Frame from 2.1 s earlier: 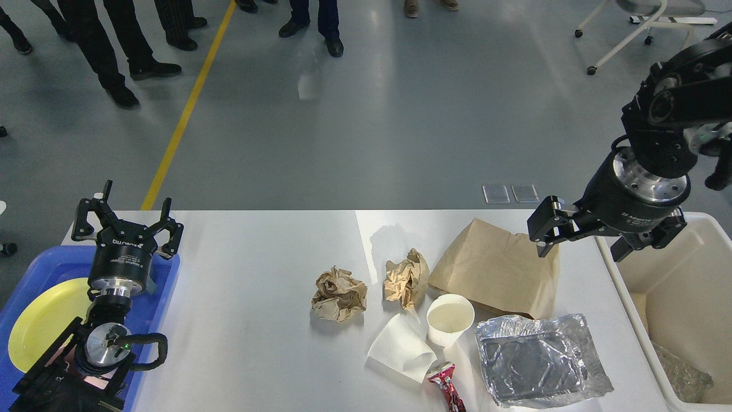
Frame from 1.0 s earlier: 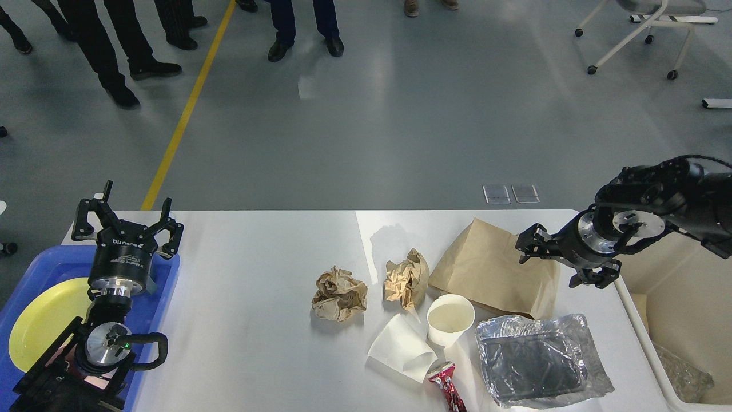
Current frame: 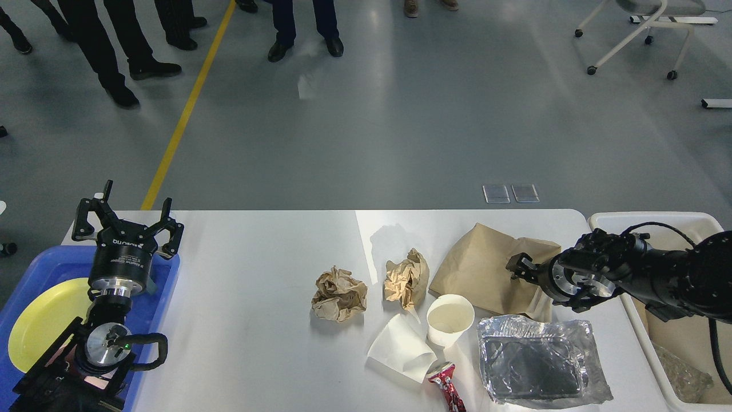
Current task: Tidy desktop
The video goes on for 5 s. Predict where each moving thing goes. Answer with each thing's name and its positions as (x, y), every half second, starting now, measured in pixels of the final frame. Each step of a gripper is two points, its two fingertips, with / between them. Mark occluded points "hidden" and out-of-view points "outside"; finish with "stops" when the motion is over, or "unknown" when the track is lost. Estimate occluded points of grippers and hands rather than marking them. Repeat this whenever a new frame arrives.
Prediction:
brown paper bag: (494, 274) (497, 270) (500, 264) (506, 251) (533, 243) (606, 243) (678, 257) (695, 289) (692, 311) (689, 332) (685, 350)
robot's right gripper: (515, 276)/(549, 297) (529, 286)/(529, 286) (530, 280)/(530, 280) (535, 253)/(535, 253) (574, 236)/(574, 236) (633, 235)/(633, 235) outside outside (730, 341)/(730, 341) (700, 331)/outside (706, 322)/outside

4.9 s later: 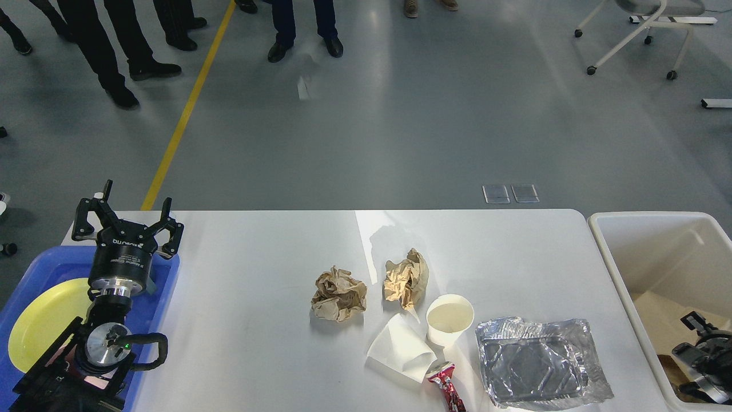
brown paper bag: (686, 347) (682, 360) stops
robot's right gripper: (706, 322)/outside (704, 312)/outside (638, 255)/(694, 269) (568, 243)/(632, 250) (539, 262)/(604, 267) (555, 263)/(619, 274) (582, 322)/(641, 323) (563, 343)/(614, 349) (570, 352)/(617, 354) (575, 353)/(609, 355) (581, 357)/(598, 358)

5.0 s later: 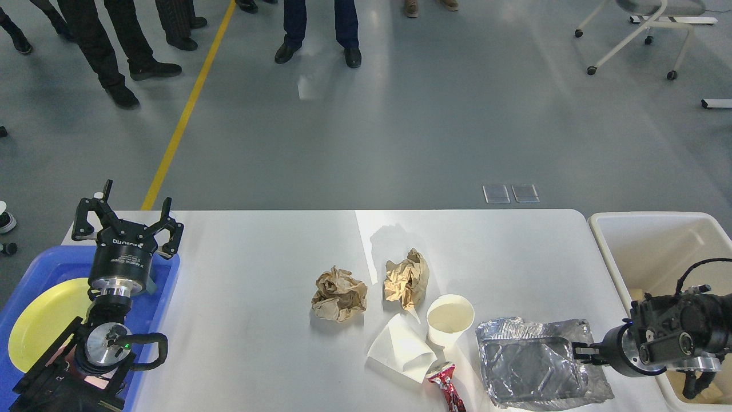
silver foil tray: (541, 363) (544, 362) (551, 351) (572, 300) (591, 259) (632, 251) (687, 258) (690, 283) (683, 309) (675, 323) (657, 339)
robot's right gripper: (582, 357)/(598, 358) (587, 363)/(587, 363) (598, 363)/(598, 363) (617, 320)/(617, 320) (653, 278)/(653, 278) (687, 275)/(687, 275) outside outside outside (704, 355)/(729, 387) (715, 339)/outside

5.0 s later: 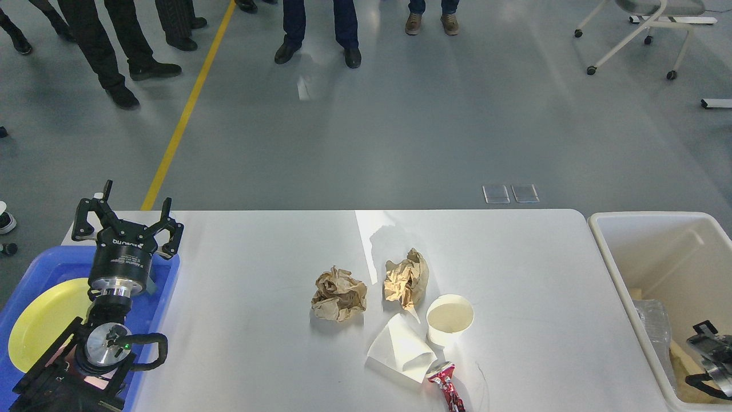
robot's right gripper: (715, 339)/outside (669, 279)/(722, 304) (593, 247)/(652, 257) (532, 249)/(600, 250) (521, 250)/(588, 251) (434, 236)/(486, 239) (392, 255)/(435, 259) (395, 262)/(437, 266) (392, 268)/(433, 274) (400, 271)/(421, 274) (408, 280)/(408, 280)

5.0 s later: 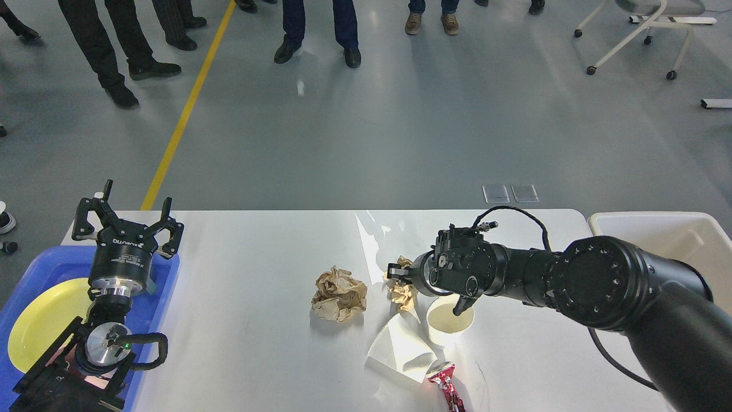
crumpled brown paper: (405, 284) (411, 267) (470, 247) (548, 262) (623, 272) (710, 311) (702, 331) (695, 347) (691, 354) (681, 365) (676, 368)
robot's right gripper: (408, 280)/(408, 280) (407, 258)/(407, 258) (473, 227)/(473, 227) (540, 244)/(540, 244) (650, 253)/(650, 253) (718, 310)/(718, 310) (712, 343)/(712, 343) (686, 331)/outside (684, 329)/(731, 363) (678, 304)/(726, 335) (616, 275)/(672, 288)

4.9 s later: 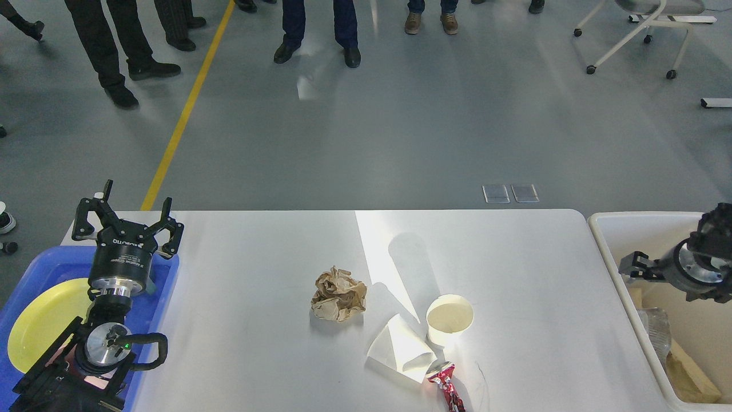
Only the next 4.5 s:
white paper cup: (450, 319) (450, 319) (450, 319) (450, 319) (450, 319) (449, 320) (447, 322) (446, 324) (456, 311) (495, 286)
robot's right gripper: (630, 279)/(685, 295) (559, 268)/(620, 276) (528, 259)/(594, 263) (510, 268)/(573, 273) (442, 305)/(492, 312) (438, 316)/(479, 325) (450, 321)/(467, 325) (457, 328)/(457, 328) (468, 316)/(468, 316) (509, 282)/(509, 282)

